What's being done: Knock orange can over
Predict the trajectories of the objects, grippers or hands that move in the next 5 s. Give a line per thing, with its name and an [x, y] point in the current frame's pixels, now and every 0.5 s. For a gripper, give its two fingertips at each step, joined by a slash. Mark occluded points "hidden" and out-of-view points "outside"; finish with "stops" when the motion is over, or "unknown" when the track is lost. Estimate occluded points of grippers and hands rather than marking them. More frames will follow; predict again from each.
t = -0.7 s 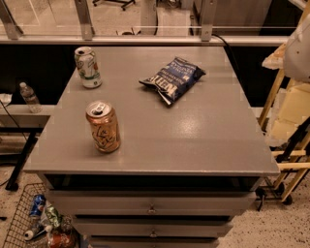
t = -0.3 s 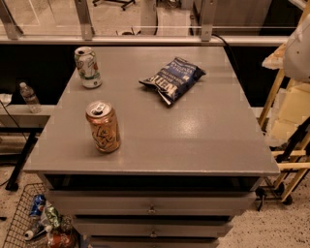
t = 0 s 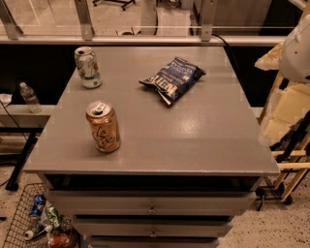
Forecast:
orange soda can: [104, 127] [104, 127] [104, 127] [104, 127] [104, 127] [104, 127] [104, 127] [104, 127] [103, 126] [103, 122] [105, 116]
robot gripper: [263, 142]/[255, 65] [229, 139]/[221, 61] [213, 138]/[204, 57] [197, 137]/[188, 58] [160, 139]/[153, 67] [142, 144]/[134, 77] [124, 149]/[115, 86] [112, 150]/[103, 96] [101, 144]/[97, 103] [96, 136]/[97, 105] [99, 129]/[100, 99]

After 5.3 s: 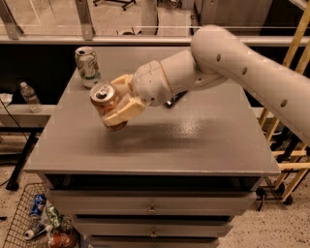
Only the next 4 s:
orange soda can: [109, 106] [104, 104] [89, 117] [91, 127] [93, 130] stops
robot gripper: [104, 121]/[103, 91] [102, 121]/[93, 92] [92, 136]/[77, 105] [97, 144]/[84, 119] [99, 147]/[86, 123] [100, 146]/[87, 123] [100, 146]/[87, 123] [120, 151]/[86, 108] [145, 152]/[106, 103]

